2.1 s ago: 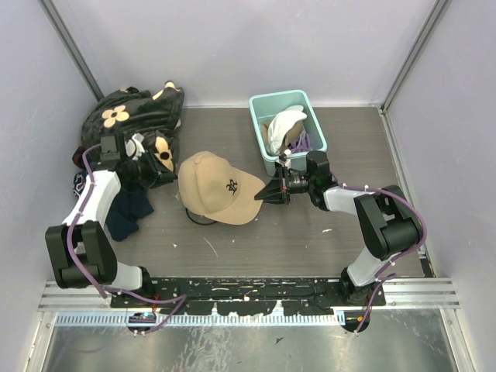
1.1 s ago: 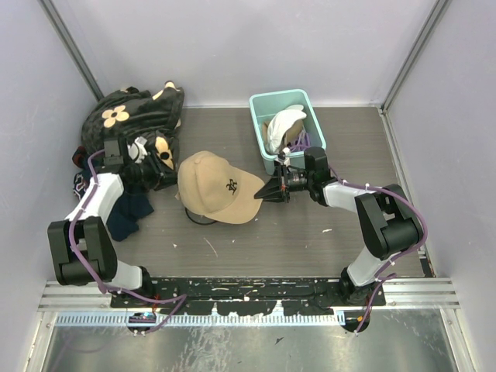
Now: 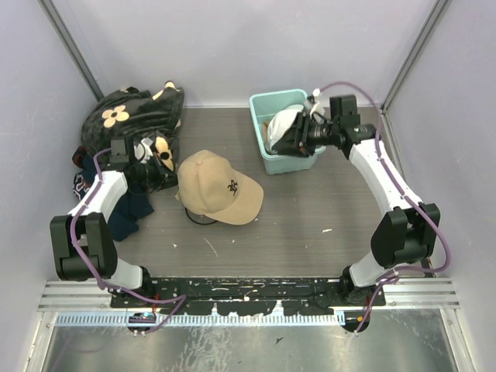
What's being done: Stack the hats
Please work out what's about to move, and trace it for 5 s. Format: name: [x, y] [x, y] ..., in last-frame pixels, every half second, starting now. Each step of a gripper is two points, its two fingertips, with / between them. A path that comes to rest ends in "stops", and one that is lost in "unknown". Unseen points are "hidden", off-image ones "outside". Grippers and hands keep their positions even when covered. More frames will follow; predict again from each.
tan baseball cap: [219, 188] [219, 188] [219, 188] [219, 188] [220, 188] [220, 188] [219, 187] [216, 186] [212, 188] [203, 186] [197, 184]
tan baseball cap: [282, 135] [282, 135] [282, 135] [282, 135] [281, 134] [284, 128] [291, 123] [299, 118] [310, 105] stops
white baseball cap: [284, 127] [284, 127] [284, 127] [284, 125] [284, 119] [281, 98] [273, 92] [267, 95] [270, 94] [271, 99] [273, 103]
robot's left gripper: [183, 181]/[183, 181] [183, 182]/[183, 182] [182, 183]/[182, 183] [182, 183]/[182, 183] [183, 186]/[183, 186] [183, 188]/[183, 188] [182, 189]/[182, 189] [177, 187]/[182, 181] [164, 185]/[170, 178] [148, 177]/[155, 169] [148, 185]/[155, 174]
robot's right gripper: [273, 149]/[278, 153] [287, 149]/[294, 151] [286, 151]/[295, 151] [280, 147]/[288, 147] [290, 143]/[290, 143] [297, 110]/[297, 109] [299, 117]/[300, 117] [310, 113]/[310, 113] [314, 111]/[315, 111] stops

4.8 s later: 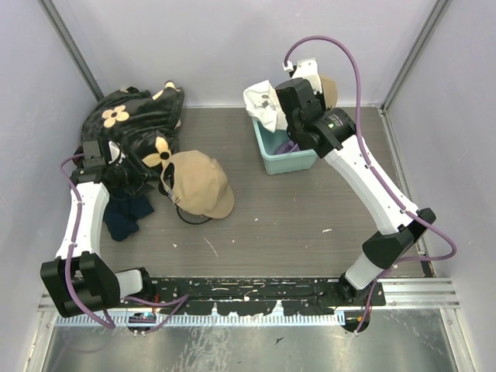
tan baseball cap: [315, 102] [308, 109] [284, 117] [248, 116] [231, 127] [218, 141] [222, 146] [232, 137] [245, 105] [240, 81] [236, 72]
robot's left gripper: [153, 186]/[161, 177] [135, 178]/[143, 167] [133, 142]/[139, 129] [163, 112]/[167, 101] [179, 104]/[183, 91] [207, 109]/[214, 94] [213, 117]/[222, 103] [229, 118]/[229, 118] [234, 82]/[234, 82] [230, 61]/[230, 61] [221, 57]/[221, 57]
robot's right gripper: [319, 112]/[319, 112] [314, 113]/[314, 113] [304, 121]/[304, 121] [262, 115]/[262, 115] [248, 124]/[248, 123] [249, 139]/[250, 139] [247, 149]/[248, 148] [250, 151]/[252, 149] [252, 154]/[282, 134] [261, 116]/[268, 120] [281, 106]/[265, 123]

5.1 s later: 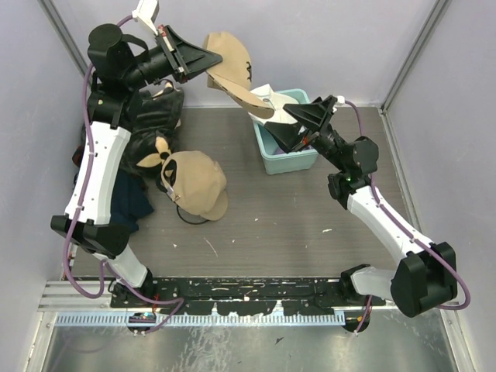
tan baseball cap: [195, 185] [195, 185] [195, 185] [195, 185] [195, 185] [195, 185] [195, 185] [195, 185] [196, 185] [203, 185] [214, 182]
tan baseball cap: [236, 72] [234, 75] [231, 76] [227, 78] [223, 79] [223, 80] [218, 90] [217, 94] [218, 97] [221, 95] [223, 98]
robot's left gripper: [221, 57]/[221, 57] [220, 59]/[220, 59] [217, 65]/[217, 65] [216, 72]/[216, 72] [195, 90]/[198, 83] [172, 125]/[180, 107] [157, 155]/[164, 147] [149, 179]/[164, 169] [154, 183]/[167, 174] [171, 183]/[171, 182] [184, 183]/[185, 183]
robot's right gripper: [284, 105]/[266, 122] [278, 106]/[263, 121] [272, 100]/[260, 113] [263, 100]/[261, 102] [260, 102]/[259, 104] [264, 102]/[263, 104] [261, 110]/[260, 111] [262, 111]/[261, 112] [262, 114]/[261, 116] [265, 114]/[264, 115] [268, 113]/[267, 115]

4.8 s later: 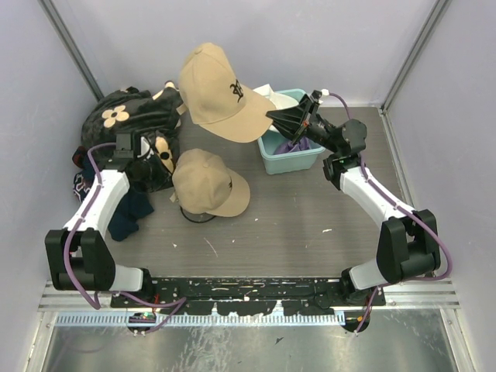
tan baseball cap: [209, 184] [225, 180] [223, 180] [223, 181] stops
tan baseball cap: [222, 95] [223, 105] [219, 132] [215, 155] [216, 166] [223, 172] stops
robot's left gripper: [179, 183]/[179, 183] [194, 183]/[194, 183] [191, 176]/[192, 176] [192, 173]/[192, 173] [192, 173]/[193, 173] [191, 175]/[191, 175] [189, 176]/[192, 173] [173, 169]/[178, 163] [176, 156]/[180, 150] [184, 159]/[188, 154] [188, 160]/[188, 160]
robot's right gripper: [267, 113]/[266, 115] [267, 119]/[267, 120] [264, 137]/[264, 139] [255, 161]/[255, 163] [257, 171]/[257, 173] [267, 178]/[268, 179] [263, 183]/[263, 184] stops

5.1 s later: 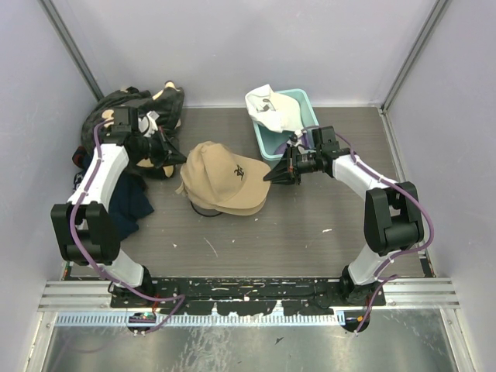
tan baseball cap: [223, 176] [222, 179] [221, 180] [220, 179] [218, 178] [219, 182] [221, 185] stops
robot's left gripper: [187, 161]/[187, 161] [183, 177]/[183, 177] [182, 180]/[182, 180] [181, 180]/[181, 180] [182, 180]/[182, 180] [184, 186]/[184, 186] [187, 191]/[187, 191] [187, 191]/[187, 191] [181, 192]/[188, 187] [173, 179]/[181, 174] [169, 181]/[178, 175]
robot's right gripper: [264, 181]/[264, 182] [264, 182]/[264, 183] [264, 180]/[266, 184] [268, 187]/[271, 194] [264, 185]/[267, 192] [264, 194]/[264, 194] [267, 197]/[267, 197] [266, 198]/[266, 198] [271, 195]/[273, 195] [271, 197]/[273, 198] [269, 191]/[276, 194]

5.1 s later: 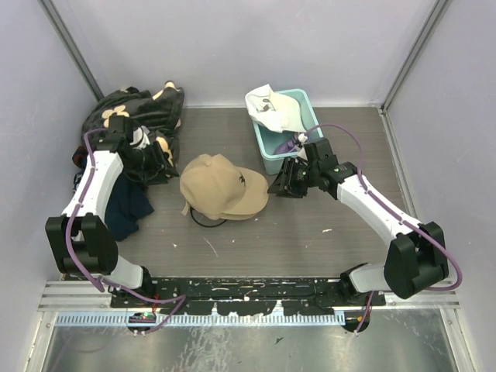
white baseball cap: [274, 109] [274, 109] [274, 109] [274, 109] [274, 108] [269, 93] [263, 99] [262, 87] [254, 83] stops
robot's left gripper: [167, 181]/[177, 174] [160, 173]/[171, 165] [159, 161]/[170, 153] [158, 163]/[169, 155] [159, 163]/[169, 155] [163, 141]/[175, 132] [184, 107]/[186, 99] [211, 105]/[207, 97] [234, 104]/[223, 91] [245, 92]/[228, 79] [244, 80]/[223, 68]
robot's right gripper: [269, 191]/[277, 194] [268, 152]/[285, 155] [266, 135]/[292, 136] [263, 127]/[288, 126] [275, 122]/[275, 122] [279, 84]/[280, 84] [268, 85]/[268, 85] [271, 69]/[271, 69] [270, 61]/[270, 62] [270, 62]/[270, 62] [267, 76]/[267, 76]

